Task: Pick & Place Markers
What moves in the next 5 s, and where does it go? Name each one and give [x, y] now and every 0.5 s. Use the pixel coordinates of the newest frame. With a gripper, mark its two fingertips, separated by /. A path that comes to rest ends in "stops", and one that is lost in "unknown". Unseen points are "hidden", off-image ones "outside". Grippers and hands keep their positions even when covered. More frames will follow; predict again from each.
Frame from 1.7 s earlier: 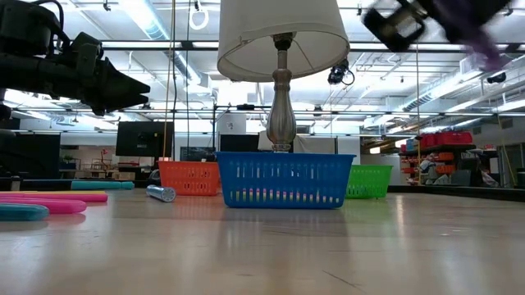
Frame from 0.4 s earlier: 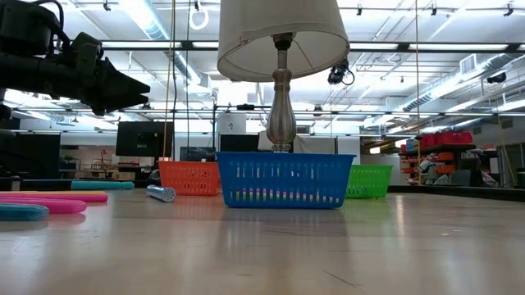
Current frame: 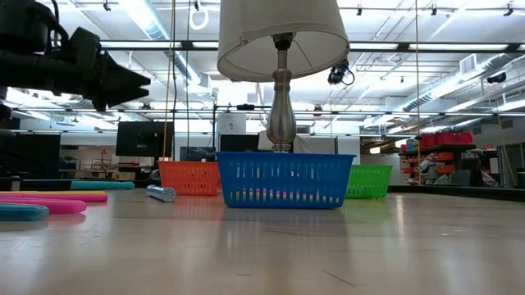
robot's left gripper: [149, 93]/[151, 82] [149, 64]/[141, 38] outside outside outside outside outside outside outside outside outside

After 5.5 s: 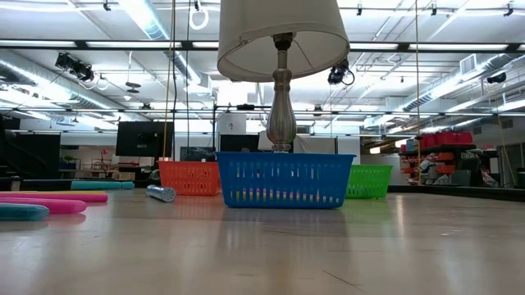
purple marker: hidden [120, 15] [121, 54] [141, 105] [154, 115] [167, 126] [178, 149] hidden hidden hidden hidden
robot's left gripper: outside [112, 18]/[119, 14] [117, 65]/[123, 63] [133, 115]/[137, 114] [149, 142]/[153, 141] [175, 140]/[179, 138] [192, 159]/[196, 156] [190, 162]/[195, 158] [188, 165]/[202, 153] [196, 142]/[209, 128] [202, 98]/[212, 81]

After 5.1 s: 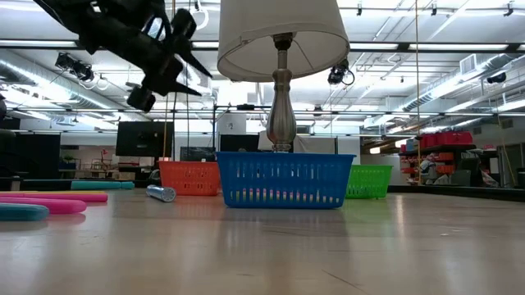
robot's left gripper: [202, 93]/[212, 75] [208, 64]/[215, 42] [196, 41]/[202, 14] [188, 34]/[193, 3] [190, 37]/[195, 7] [193, 41]/[199, 12] [193, 42]/[199, 14] [194, 43]/[200, 15] [197, 47]/[203, 19] stops

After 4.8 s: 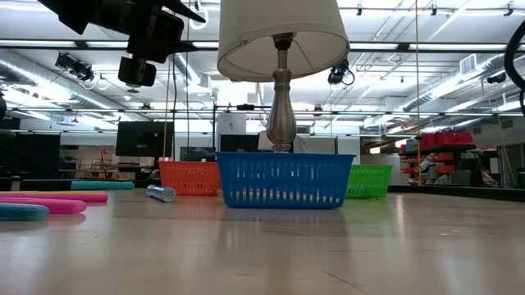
robot's left gripper: [198, 48]/[204, 21] [198, 48]/[204, 21] [198, 49]/[205, 22] [199, 50]/[206, 24] [199, 50]/[206, 24] [199, 50]/[206, 24] [199, 50]/[206, 23] [199, 49]/[205, 23] outside outside outside
robot's right gripper: outside outside outside outside outside outside [377, 48]/[377, 51] outside outside outside outside

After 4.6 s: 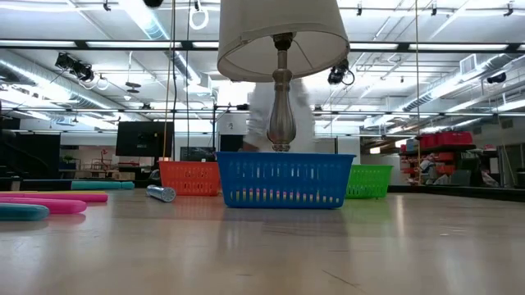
green marker: hidden hidden hidden hidden hidden hidden hidden hidden hidden [161, 34] [121, 107]
robot's left gripper: outside outside outside outside outside outside outside outside outside [156, 31]/[162, 24] [118, 108]/[122, 102]

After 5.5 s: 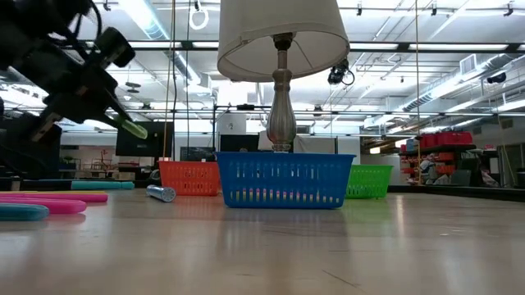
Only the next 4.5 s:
green marker: [127, 125] [141, 132] [157, 141] [177, 147] [186, 154] hidden hidden hidden hidden hidden
robot's left gripper: [127, 126]/[131, 121] [152, 132]/[155, 128] [161, 145]/[164, 141] [194, 152]/[197, 149] [190, 166]/[193, 163] [186, 169]/[195, 163] [191, 167]/[202, 158] [195, 154]/[206, 144] [200, 124]/[209, 113] [190, 79]/[198, 66]

